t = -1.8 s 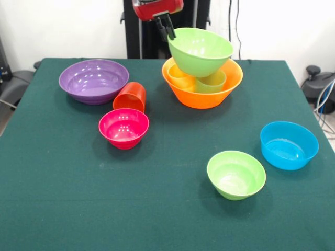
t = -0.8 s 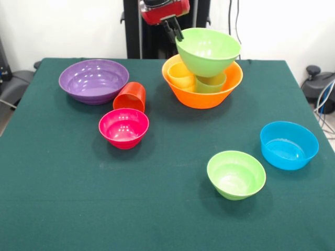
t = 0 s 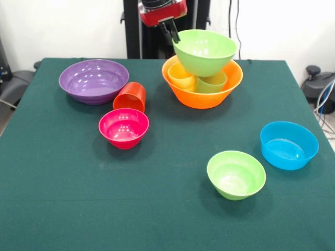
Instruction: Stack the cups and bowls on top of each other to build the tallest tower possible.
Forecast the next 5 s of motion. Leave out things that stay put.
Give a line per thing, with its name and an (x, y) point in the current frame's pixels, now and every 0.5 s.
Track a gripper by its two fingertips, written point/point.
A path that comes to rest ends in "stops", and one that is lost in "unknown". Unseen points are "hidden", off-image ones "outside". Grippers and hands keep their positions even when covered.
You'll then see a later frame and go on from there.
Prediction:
large light green bowl: (204, 52) (200, 50) (200, 47) (202, 48) (199, 47) (187, 45) stops
red and black robot gripper: (171, 44)/(177, 42) (166, 46)/(173, 44) (166, 46)/(174, 44) (159, 49)/(180, 43) (152, 49)/(173, 43) (99, 22)/(120, 18) outside (89, 4)/(110, 1) (122, 8)/(144, 3) (130, 14)/(152, 9) outside

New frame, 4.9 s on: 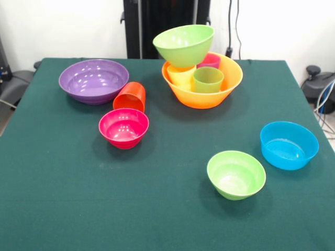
red and black robot gripper: outside outside (159, 6)/(181, 1) (175, 13)/(198, 8) (187, 24)/(208, 19) (187, 31)/(208, 25) (183, 37)/(203, 32) (178, 44)/(198, 40) (177, 49)/(196, 46) (178, 51)/(192, 48) (179, 50)/(187, 49)

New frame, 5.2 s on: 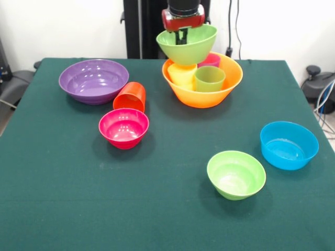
large light green bowl: (187, 44) (186, 44) (186, 44) (178, 52) (180, 53) (181, 53) (183, 53) (183, 54) (183, 56) (185, 58) (193, 61)
green cup: (209, 83) (210, 82) (210, 82) (212, 82) (213, 82) (214, 82) (214, 82) (214, 82) (215, 82) stops
red and black robot gripper: (179, 50)/(184, 49) (178, 50)/(184, 49) (180, 51)/(186, 50) (190, 57)/(196, 56) (195, 59)/(202, 58) (196, 60)/(202, 59) (194, 61)/(200, 59) (194, 62)/(200, 60) (197, 65)/(203, 63) (205, 68)/(212, 67) (216, 70)/(222, 69)

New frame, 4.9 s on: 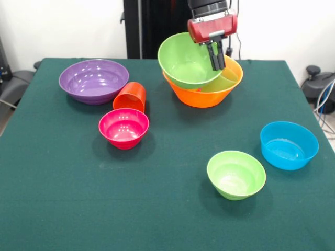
large light green bowl: (190, 60) (207, 63) (211, 62) (211, 61) (211, 61) (210, 59) (209, 58) (208, 57) (207, 56) (206, 55) (205, 54)
large orange bowl: (203, 78) (204, 77) (206, 75) (206, 74) (206, 74) (205, 73) (204, 72) stops
yellow cup: (187, 79) (190, 78) (193, 77) (193, 76) (194, 75) (193, 75) (192, 74) stops
green cup: (217, 83) (218, 82) (219, 79) (219, 78) (219, 77) (217, 76) (216, 75) (216, 74) stops
red and black robot gripper: (216, 70)/(222, 68) (217, 72)/(222, 70) (216, 72)/(221, 70) (215, 71)/(221, 70) (214, 71)/(220, 69) (212, 69)/(218, 67) (210, 67)/(216, 65) (209, 66)/(215, 64) (207, 64)/(213, 62) (203, 60)/(209, 58) (200, 57)/(205, 56)

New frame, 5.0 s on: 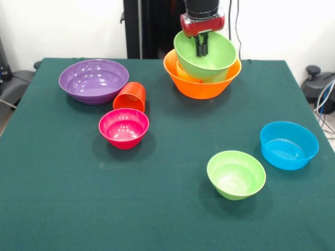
large light green bowl: (205, 54) (204, 54) (203, 53) (202, 52) (202, 52) (201, 51) (200, 51) (200, 51) (199, 50) (197, 48) (195, 45)
large orange bowl: (203, 71) (203, 71) (203, 71) (203, 70) (202, 70) (202, 70) (201, 69) (201, 69) (200, 68) (199, 67) (198, 66)
yellow cup: (191, 73) (191, 73) (190, 73) (190, 72) (190, 72) (189, 72) (189, 71) (189, 71) (188, 70) (186, 68) (185, 67)
green cup: (216, 72) (216, 72) (216, 72) (216, 71) (216, 70) (216, 70) (215, 69) (215, 69) (215, 67) (214, 66) (213, 65)
pink cup: (207, 67) (207, 67) (207, 67) (207, 66) (206, 66) (206, 66) (206, 65) (205, 65) (204, 64) (203, 63) (202, 62)
red and black robot gripper: (199, 56)/(205, 55) (198, 56)/(204, 54) (198, 55)/(204, 54) (196, 53)/(202, 52) (194, 51)/(200, 50) (193, 50)/(199, 50) (192, 50)/(198, 49) (191, 50)/(197, 49) (191, 49)/(196, 48) (190, 47)/(196, 46) (189, 43)/(195, 42)

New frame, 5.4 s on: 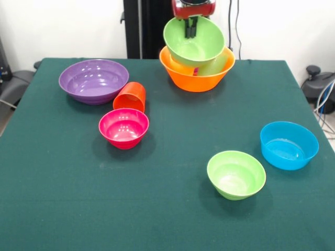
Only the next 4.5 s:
large light green bowl: (194, 41) (188, 39) (185, 37) stops
red and black robot gripper: (188, 38)/(193, 37) (187, 34)/(192, 33) (187, 32)/(192, 31) (188, 31)/(194, 30) (183, 24)/(189, 23) (176, 12)/(182, 11) (169, 3)/(174, 2) (148, 5)/(154, 5) (145, 26)/(150, 26) (146, 44)/(152, 44)

